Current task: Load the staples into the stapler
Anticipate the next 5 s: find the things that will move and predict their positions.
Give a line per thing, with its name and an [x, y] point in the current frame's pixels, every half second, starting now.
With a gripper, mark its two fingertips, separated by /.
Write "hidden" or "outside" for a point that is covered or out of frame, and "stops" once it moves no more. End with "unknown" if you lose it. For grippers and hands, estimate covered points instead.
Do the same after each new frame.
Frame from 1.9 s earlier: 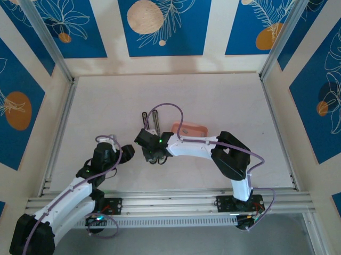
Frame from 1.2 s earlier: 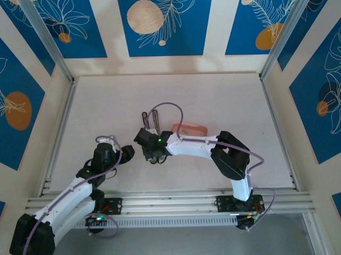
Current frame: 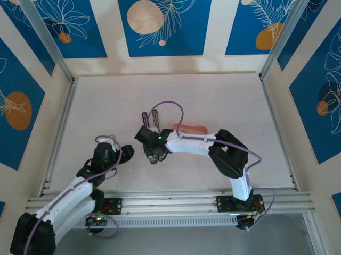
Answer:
robot's left gripper: [122, 151]/[131, 148] [122, 151]/[131, 147] [122, 151]/[131, 147] [122, 151]/[131, 147] [122, 151]/[131, 147] [122, 151]/[131, 147] [122, 151]/[131, 147] [122, 151]/[132, 148] [132, 135]/[141, 136] [143, 132]/[148, 142] [151, 146]/[152, 155]
robot's right gripper: [153, 150]/[154, 150] [152, 150]/[154, 149] [151, 149]/[152, 149] [151, 150]/[152, 149] [151, 151]/[153, 150] [151, 151]/[152, 150] [151, 151]/[153, 150] [149, 149]/[152, 148] [166, 143]/[170, 143] [177, 142]/[182, 141] [176, 140]/[181, 139]

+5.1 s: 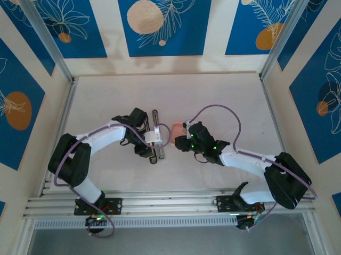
robot's left gripper: [151, 146]/[152, 154] [152, 149]/[153, 157] [153, 149]/[153, 156] [152, 150]/[153, 155] [153, 150]/[153, 154] [154, 146]/[155, 152] [152, 150]/[153, 156] [152, 148]/[152, 153] [152, 138]/[154, 143] [132, 138]/[138, 140] [123, 146]/[130, 146]
robot's right gripper: [176, 140]/[181, 139] [176, 140]/[180, 139] [176, 140]/[180, 139] [176, 140]/[180, 139] [176, 140]/[181, 139] [176, 140]/[181, 139] [176, 141]/[180, 140] [176, 143]/[180, 142] [175, 143]/[180, 142] [156, 146]/[161, 145] [153, 152]/[156, 151]

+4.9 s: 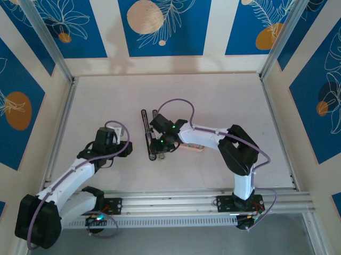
robot's right gripper: [153, 152]/[157, 151] [152, 152]/[155, 151] [155, 151]/[155, 150] [154, 147]/[154, 147] [149, 154]/[150, 154] [147, 151]/[149, 150] [148, 154]/[151, 153] [148, 154]/[152, 153] [149, 154]/[152, 153] [151, 153]/[151, 153] [151, 149]/[151, 149]

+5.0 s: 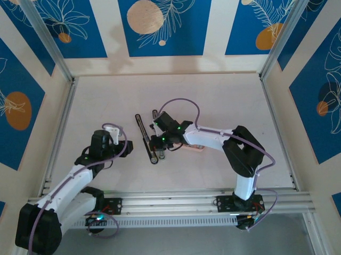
small strip of staples: hidden hidden [149, 133] [148, 134] [144, 137] [142, 139] [141, 140] [141, 140] [141, 140] [149, 140] hidden
robot's left gripper: [125, 143]/[132, 143] [128, 129]/[135, 133] [132, 121]/[138, 132] [138, 131]/[142, 145] [140, 132]/[143, 146] [141, 135]/[143, 147] [141, 135]/[143, 146] [142, 137]/[143, 145] [141, 138]/[142, 143] [149, 139]/[150, 143] [177, 149]/[176, 152]
robot's right gripper: [151, 149]/[151, 149] [148, 137]/[148, 137] [151, 134]/[151, 134] [149, 137]/[149, 137] [144, 141]/[144, 141] [143, 141]/[143, 141] [142, 143]/[142, 142] [141, 143]/[141, 143] [141, 142]/[141, 142] [160, 131]/[162, 130] [197, 126]/[202, 128]

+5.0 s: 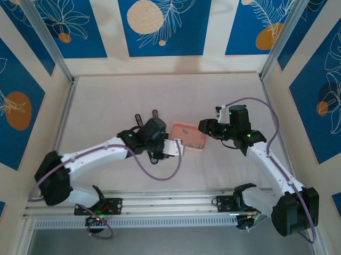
robot's left gripper: [176, 148]/[176, 152] [190, 158]/[190, 161] [186, 163]/[185, 166] [187, 162]/[185, 168] [186, 158]/[185, 169] [161, 138]/[168, 148] [139, 142]/[151, 147] [135, 142]/[147, 146] stops
robot's right gripper: [197, 126]/[201, 128] [204, 135]/[209, 137] [205, 135]/[211, 138] [204, 137]/[210, 139] [201, 140]/[207, 142] [188, 150]/[195, 150] [183, 158]/[190, 158] [183, 161]/[191, 161] [185, 161]/[189, 161] [186, 161]/[188, 161] [184, 159]/[186, 159]

